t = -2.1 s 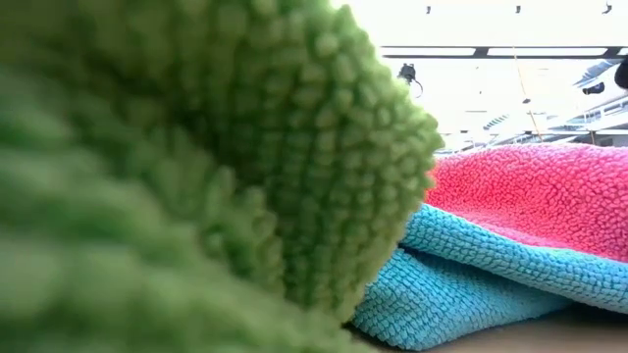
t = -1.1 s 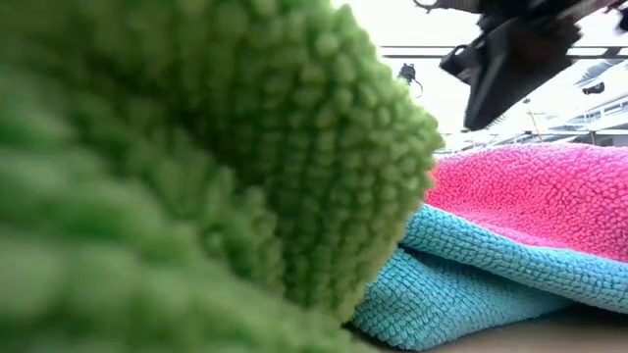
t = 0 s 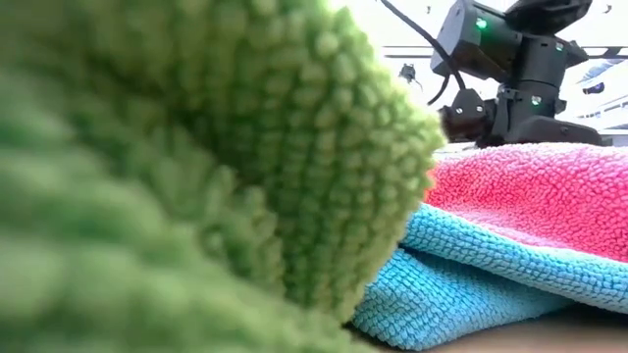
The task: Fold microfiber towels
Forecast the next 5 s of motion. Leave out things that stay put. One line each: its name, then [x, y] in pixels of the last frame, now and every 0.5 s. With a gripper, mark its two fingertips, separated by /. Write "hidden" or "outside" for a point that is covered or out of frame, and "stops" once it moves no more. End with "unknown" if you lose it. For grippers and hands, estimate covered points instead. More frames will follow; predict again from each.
pink microfiber towel: [538, 198] [538, 200] [538, 206] [482, 170] [427, 135] [413, 155] [406, 188] hidden hidden hidden hidden
robot's left gripper: [330, 150]/[324, 157] [330, 150]/[324, 157] [329, 154]/[324, 160] [329, 154]/[324, 160] [338, 137]/[336, 142] [335, 125]/[338, 129] [337, 130]/[339, 133] [344, 123]/[344, 126] [344, 124]/[344, 126] [343, 124]/[344, 127] [342, 129]/[343, 130]
robot's right gripper: [499, 239]/[485, 237] [509, 248]/[503, 247] [489, 178]/[489, 178] [433, 59]/[433, 59] [416, 24]/[416, 24] [409, 55]/[409, 55] [421, 148]/[420, 148] [458, 168]/[444, 175] [414, 189]/[413, 182] [371, 226]/[371, 217] [352, 205]/[350, 199]

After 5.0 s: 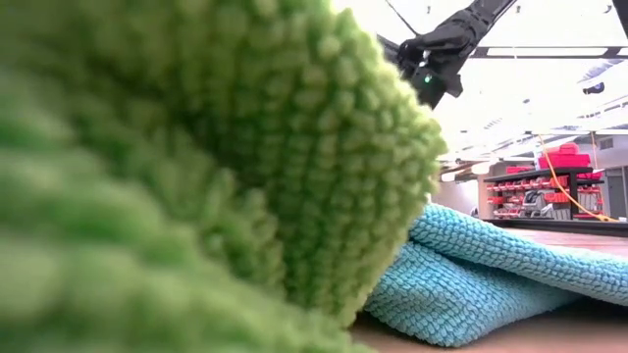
pink microfiber towel: hidden hidden hidden hidden [449, 194] [471, 191] [479, 209] [474, 208] [470, 206] [471, 209] [475, 214]
robot's left gripper: [342, 129]/[343, 130] [342, 129]/[343, 130] [341, 131]/[341, 133] [340, 133]/[341, 135] [340, 134]/[340, 135] [347, 142]/[347, 141] [408, 200]/[413, 200] [420, 212]/[430, 207] [423, 224]/[430, 222] [424, 216]/[426, 216] [365, 243]/[364, 243]
robot's right gripper: [352, 205]/[350, 199] [355, 230]/[354, 227] [354, 227]/[354, 226] [361, 206]/[360, 205] [435, 165]/[434, 166] [476, 149]/[473, 151] [474, 184]/[472, 185] [460, 184]/[457, 185] [456, 181]/[454, 181] [462, 189]/[460, 189] [471, 202]/[468, 202]

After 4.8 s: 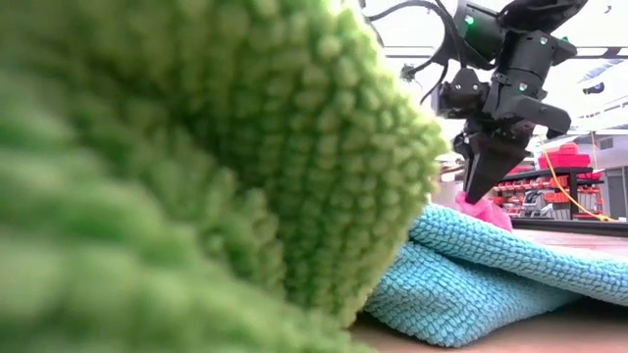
robot's left gripper: [387, 230]/[387, 230] [354, 220]/[352, 219] [335, 221]/[330, 220] [358, 172]/[344, 163] [332, 172]/[321, 169] [328, 156]/[319, 152] [343, 172]/[340, 171] [333, 216]/[331, 218] [329, 221]/[327, 223] [328, 222]/[326, 223] [325, 237]/[324, 239]
robot's right gripper: [470, 201]/[468, 201] [467, 200]/[464, 200] [419, 180]/[417, 180] [412, 179]/[408, 180] [425, 223]/[422, 222] [433, 220]/[437, 215] [407, 207]/[408, 203] [405, 207]/[408, 204] [412, 230]/[414, 226] [415, 213]/[415, 213] [409, 196]/[410, 195]

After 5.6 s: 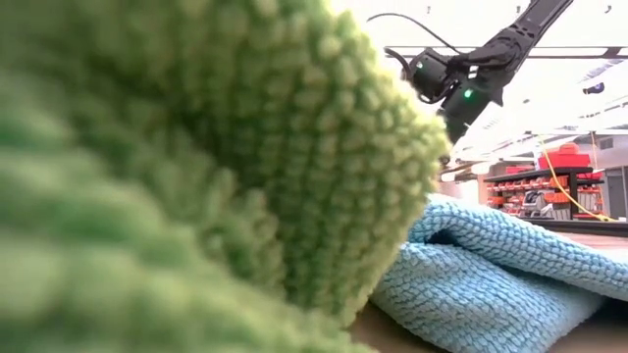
robot's left gripper: [324, 238]/[323, 240] [324, 238]/[322, 240] [324, 238]/[323, 240] [319, 237]/[317, 239] [314, 239]/[313, 240] [314, 239]/[312, 240] [322, 237]/[321, 238] [332, 235]/[330, 237] [321, 203]/[318, 204] [312, 189]/[299, 196] [307, 204]/[292, 214]
robot's right gripper: [394, 192]/[396, 191] [393, 209]/[395, 208] [392, 198]/[399, 195] [408, 204]/[413, 201] [436, 216]/[440, 214] [443, 217]/[444, 217] [446, 217]/[447, 216] [407, 191]/[410, 191] [391, 201]/[392, 205] stops

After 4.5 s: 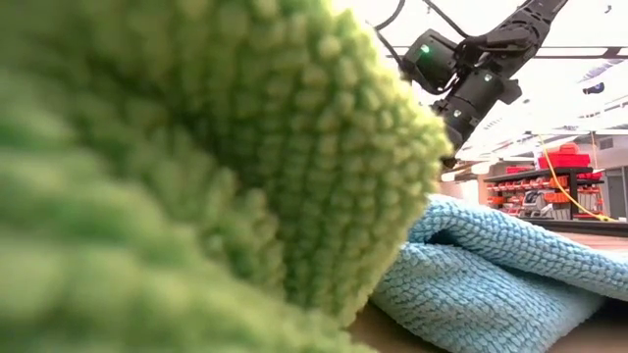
robot's left gripper: [312, 189]/[299, 196] [307, 204]/[292, 214] [295, 209]/[294, 210] [294, 188]/[293, 190] [276, 182]/[273, 184] [259, 203]/[256, 205] [261, 211]/[251, 217] [295, 193]/[287, 200] [301, 232]/[296, 236] stops
robot's right gripper: [391, 201]/[392, 203] [390, 200]/[390, 202] [389, 199]/[390, 201] [389, 199]/[389, 201] [388, 199]/[389, 201] [388, 199]/[389, 201] [389, 200]/[390, 202] [389, 201]/[390, 201] [387, 197]/[390, 194] [384, 205]/[388, 205] [385, 222]/[390, 222]

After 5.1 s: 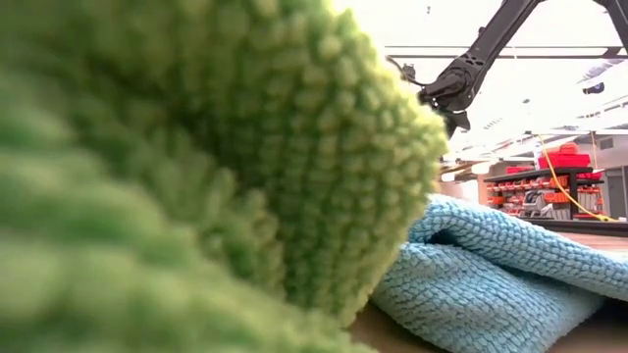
robot's left gripper: [298, 236]/[294, 240] [297, 236]/[293, 240] [297, 237]/[294, 240] [300, 236]/[297, 239] [300, 237]/[298, 240] [297, 235]/[295, 239] [288, 213]/[284, 218] [281, 209]/[275, 213] [293, 206]/[287, 210] [296, 198]/[290, 205] [269, 202]/[263, 207]
robot's right gripper: [385, 224]/[390, 224] [384, 219]/[385, 219] [385, 212]/[387, 212] [381, 203]/[382, 203] [375, 200]/[376, 200] [377, 203]/[383, 201] [379, 204]/[383, 205] [379, 217]/[378, 220] [405, 223]/[409, 216] [371, 204]/[371, 202] [346, 195]/[346, 195]

